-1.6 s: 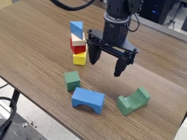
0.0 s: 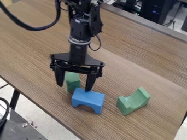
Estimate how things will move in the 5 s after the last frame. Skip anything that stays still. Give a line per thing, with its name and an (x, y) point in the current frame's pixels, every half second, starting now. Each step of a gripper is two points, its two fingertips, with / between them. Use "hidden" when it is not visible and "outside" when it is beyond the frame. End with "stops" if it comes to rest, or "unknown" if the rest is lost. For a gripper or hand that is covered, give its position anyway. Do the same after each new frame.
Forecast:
green cube: (72, 81) (71, 81) (70, 80) (77, 78) (83, 68) (82, 47) (82, 19) (83, 6) (80, 4) (77, 1) (76, 3)
black robot gripper: (60, 86)/(88, 91) (61, 85)/(84, 89) (61, 85)/(81, 87) (68, 81)/(86, 85) (74, 71)/(92, 78) (73, 49)/(90, 57) (72, 20)/(90, 28) (73, 6)/(92, 14) (70, 4)/(88, 10) (67, 2)/(84, 6) (66, 4)/(83, 8)

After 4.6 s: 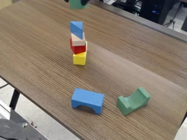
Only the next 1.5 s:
green cube: (77, 1) (76, 4) (79, 8) (84, 14)
black robot gripper: (67, 2)/(84, 5) (66, 5)/(83, 8) (69, 9)/(86, 13) (74, 15)/(91, 20)

